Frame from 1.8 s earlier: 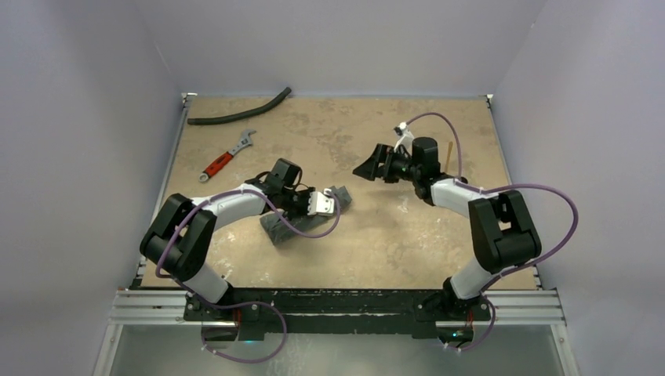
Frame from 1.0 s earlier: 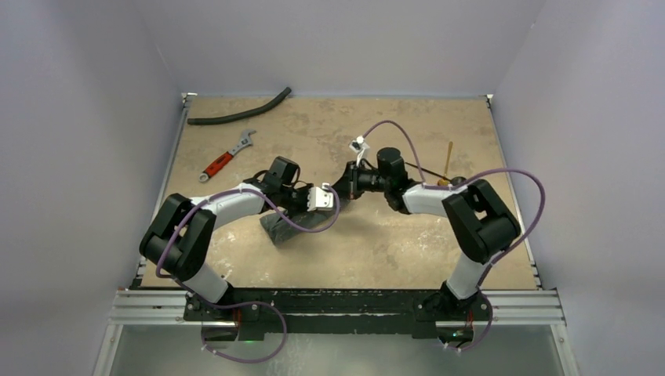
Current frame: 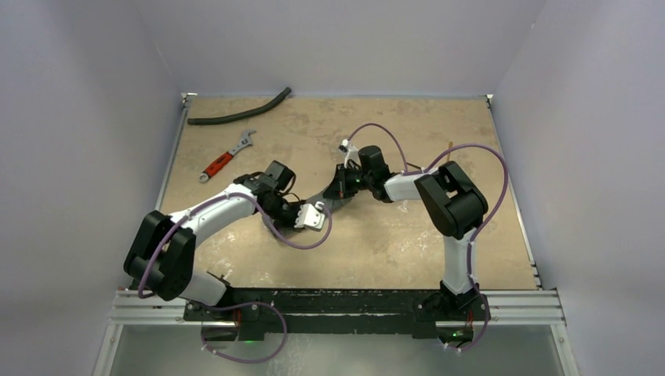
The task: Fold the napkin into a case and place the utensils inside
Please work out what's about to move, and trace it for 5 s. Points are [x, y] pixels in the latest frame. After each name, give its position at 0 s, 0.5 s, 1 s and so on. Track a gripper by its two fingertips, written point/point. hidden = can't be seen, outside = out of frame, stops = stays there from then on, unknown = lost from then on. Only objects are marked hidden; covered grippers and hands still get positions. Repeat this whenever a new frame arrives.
robot's left gripper: [302, 230]/[302, 231] [289, 224]/[289, 225] [283, 226]/[283, 227] [283, 221]/[283, 221] [282, 213]/[282, 214] [268, 188]/[272, 194] [279, 199]/[281, 204] [280, 198]/[284, 202] [287, 190]/[291, 196] [284, 194]/[287, 200] [283, 199]/[283, 199]
robot's right gripper: [324, 194]/[324, 194] [325, 194]/[325, 194] [326, 193]/[326, 193] [304, 203]/[307, 201] [283, 210]/[285, 207] [281, 211]/[283, 208] [284, 213]/[286, 210] stops

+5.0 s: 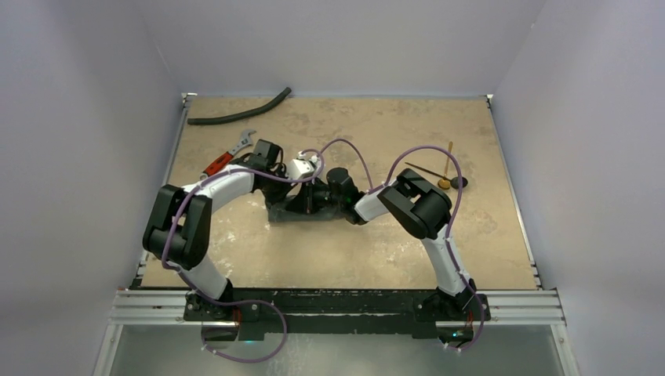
robot's right gripper: [286, 208]/[288, 208] [288, 206]/[290, 205] [294, 204]/[295, 204] [296, 199]/[314, 188] [292, 222]/[304, 199] [281, 217]/[292, 195] [279, 212]/[287, 198] [282, 206]/[282, 206] [288, 207]/[288, 207] [285, 201]/[285, 201] [288, 198]/[288, 198]

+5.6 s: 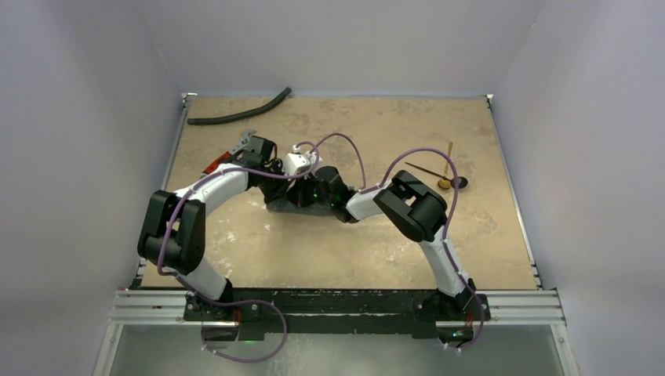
robot's right gripper: [286, 194]/[286, 194] [286, 194]/[286, 194] [286, 194]/[286, 194] [287, 195]/[287, 195] [284, 195]/[289, 193] [288, 192]/[293, 190] [298, 194]/[298, 194] [313, 178]/[313, 178] [299, 221]/[302, 218] [282, 243]/[290, 229] [280, 233]/[282, 227]

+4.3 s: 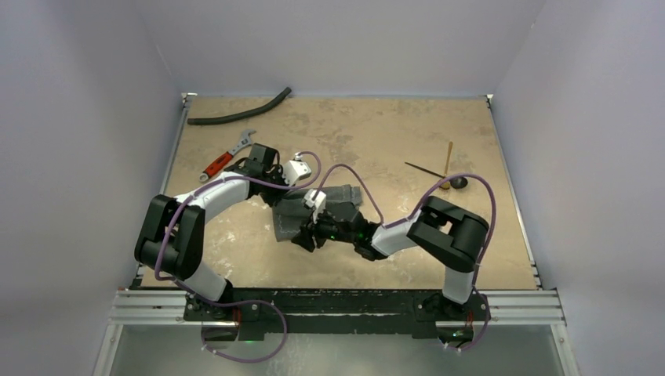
dark gray cloth napkin: [315, 212] [315, 212] [316, 208] [314, 206] [314, 203] [313, 201] stops
robot's right gripper: [291, 239]/[298, 228] [279, 239]/[285, 227] [282, 227]/[282, 227] [290, 208]/[290, 208] [293, 201]/[293, 201] [294, 200]/[294, 200] [291, 198]/[291, 198] [287, 198]/[287, 198] [285, 197]/[290, 196] [301, 186]/[302, 185] [291, 202]/[291, 202]

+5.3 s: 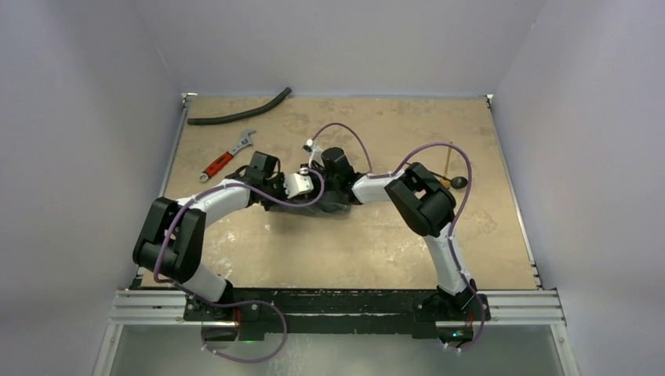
robot's right gripper: [287, 195]/[287, 195] [286, 195]/[286, 195] [279, 195]/[279, 195] [277, 194]/[277, 194] [277, 195]/[277, 195] [274, 196]/[274, 196] [288, 185]/[293, 185] [340, 182]/[357, 178] [340, 211]/[354, 209] [332, 218]/[345, 217] [326, 207]/[338, 206]

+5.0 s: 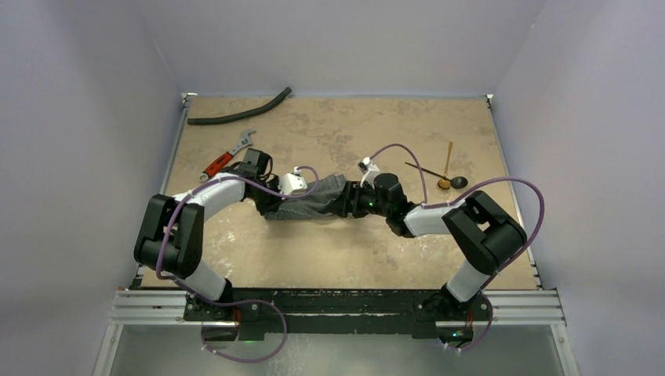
dark gray cloth napkin: [310, 200] [309, 200] [309, 200] [308, 200] [307, 200] [306, 200] [303, 200] [300, 200] [297, 200] stops
robot's left gripper: [276, 209]/[276, 209] [277, 208]/[277, 209] [276, 207]/[276, 208] [274, 207]/[274, 207] [274, 207]/[274, 207] [274, 207]/[274, 207] [273, 207]/[273, 207] [271, 208]/[271, 208] [270, 195]/[271, 196] [275, 181]/[276, 182] [282, 180]/[283, 181]
robot's right gripper: [327, 208]/[338, 206] [324, 205]/[337, 203] [334, 213]/[350, 188] [333, 216]/[335, 186] [325, 225]/[323, 196] [322, 215]/[321, 192] [322, 215]/[321, 202] [317, 203]/[317, 203] [318, 205]/[318, 205] [317, 200]/[317, 200] [312, 195]/[312, 195]

